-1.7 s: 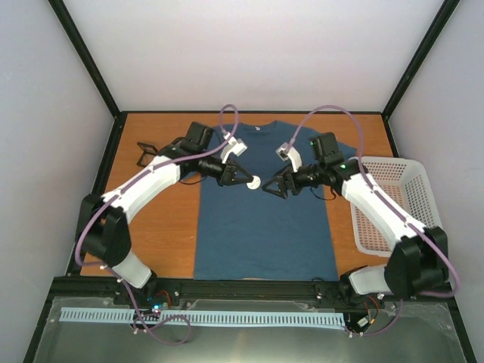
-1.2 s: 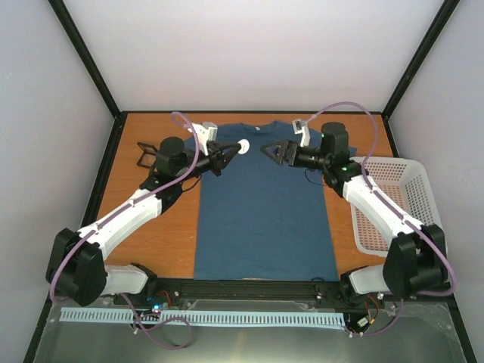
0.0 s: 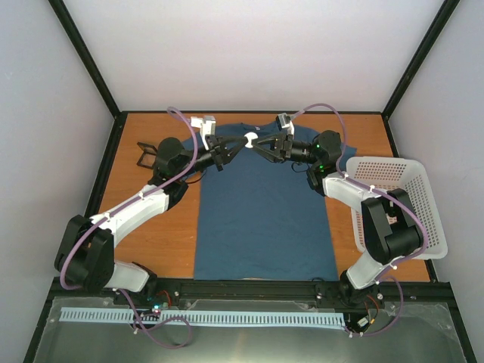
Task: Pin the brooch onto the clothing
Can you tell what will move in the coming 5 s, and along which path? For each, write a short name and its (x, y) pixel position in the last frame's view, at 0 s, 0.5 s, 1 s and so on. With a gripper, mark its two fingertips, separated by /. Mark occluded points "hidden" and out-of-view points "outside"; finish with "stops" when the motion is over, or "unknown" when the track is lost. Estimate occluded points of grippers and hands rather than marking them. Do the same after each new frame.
round white brooch: (251, 140) (251, 140) (251, 140) (250, 141) (241, 137) (225, 129) (209, 124) (205, 122) (207, 122) (208, 123) (210, 125)
robot's left gripper: (247, 140)/(247, 140) (247, 140)/(248, 140) (248, 140)/(248, 140) (247, 140)/(247, 141) (242, 138)/(242, 139) (219, 127)/(219, 128) (207, 132)/(208, 132) (201, 122)/(202, 122) (203, 122)/(203, 122) (205, 124)/(205, 124) (206, 126)/(207, 126)
robot's right gripper: (252, 143)/(250, 147) (252, 143)/(250, 147) (251, 144)/(249, 147) (249, 143)/(248, 146) (257, 158)/(259, 153) (256, 154)/(272, 147) (242, 139)/(252, 126) (238, 148)/(244, 135) (238, 148)/(244, 136) (242, 152)/(247, 140) (239, 156)/(241, 149)

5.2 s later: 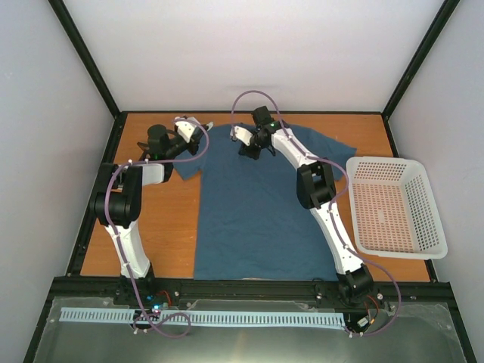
round white brooch: (210, 126) (211, 130) (210, 130) (211, 129) (215, 129) (226, 129) (233, 134) (235, 137) (237, 138) stops
robot's left gripper: (207, 126)/(207, 127) (210, 130)/(210, 130) (208, 130)/(208, 131) (208, 130)/(208, 130) (215, 129)/(215, 130) (223, 128)/(223, 128) (231, 137)/(231, 137) (231, 138)/(231, 138) (234, 138)/(234, 139) (236, 144)/(236, 144) (236, 140)/(236, 141)
robot's right gripper: (239, 154)/(240, 152) (243, 153)/(244, 151) (238, 158)/(243, 145) (241, 156)/(243, 154) (241, 153)/(241, 153) (241, 149)/(241, 149) (241, 147)/(241, 147) (240, 145)/(240, 145) (240, 145)/(240, 145) (242, 142)/(242, 142) (242, 140)/(242, 140)

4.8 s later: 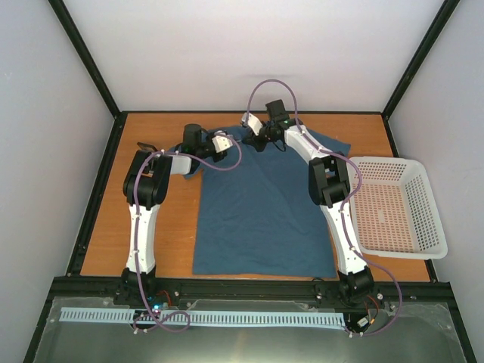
round white brooch: (237, 141) (238, 139) (239, 137) (239, 136) (241, 136) (245, 135) (247, 137) stops
robot's left gripper: (236, 142)/(236, 142) (237, 139)/(237, 139) (237, 138)/(238, 138) (238, 136)/(238, 137) (238, 136)/(238, 137) (245, 135)/(245, 136) (244, 138)/(244, 139) (245, 141)/(245, 142) stops
robot's right gripper: (242, 142)/(242, 142) (242, 139)/(242, 139) (242, 139)/(242, 139) (241, 139)/(241, 139) (240, 139)/(240, 139) (246, 138)/(246, 138) (246, 142)/(247, 141) (252, 144)/(256, 137) (252, 144)/(255, 137) (250, 150)/(253, 143) (248, 149)/(249, 147)

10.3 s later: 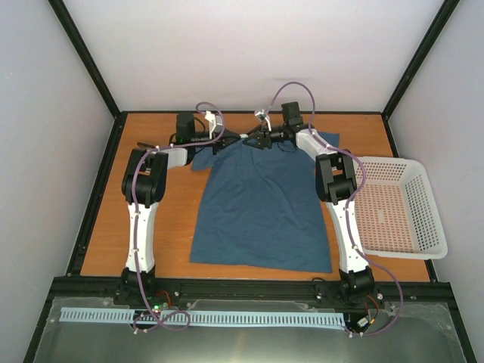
round white brooch: (244, 136) (245, 132) (249, 127) (249, 128) (249, 132) (252, 137) (249, 135) stops
robot's left gripper: (241, 138)/(241, 138) (243, 135)/(243, 135) (248, 130)/(248, 131) (247, 129)/(247, 130) (245, 134)/(245, 135) (248, 137)/(248, 137) (243, 136)/(243, 136) stops
robot's right gripper: (243, 142)/(244, 138) (245, 138)/(245, 135) (248, 132)/(248, 132) (249, 128)/(249, 131) (253, 135)/(254, 133) (252, 136)/(254, 135) (263, 140)/(268, 137) (252, 141)/(255, 136) (249, 144)/(250, 143) (246, 145)/(249, 142) (254, 147)/(256, 139)

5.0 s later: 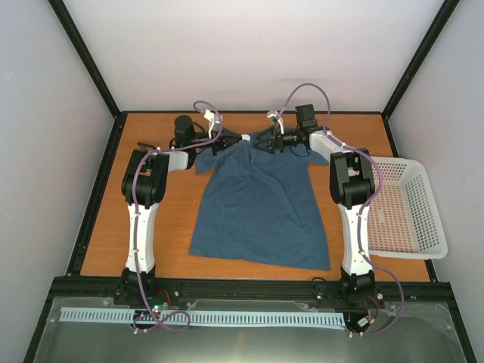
round white brooch: (246, 137) (246, 137) (246, 137) (245, 137) (244, 139) (243, 139) (244, 138) (244, 136) (242, 132) (241, 129) (241, 126)
robot's right gripper: (253, 146)/(255, 139) (251, 143)/(252, 136) (244, 147)/(244, 141) (243, 146)/(243, 141) (243, 146)/(242, 141) (243, 145)/(242, 141) (243, 144)/(242, 140) (243, 142)/(243, 139) (241, 137)/(241, 136) (240, 133)/(240, 134) (240, 130)/(241, 134)

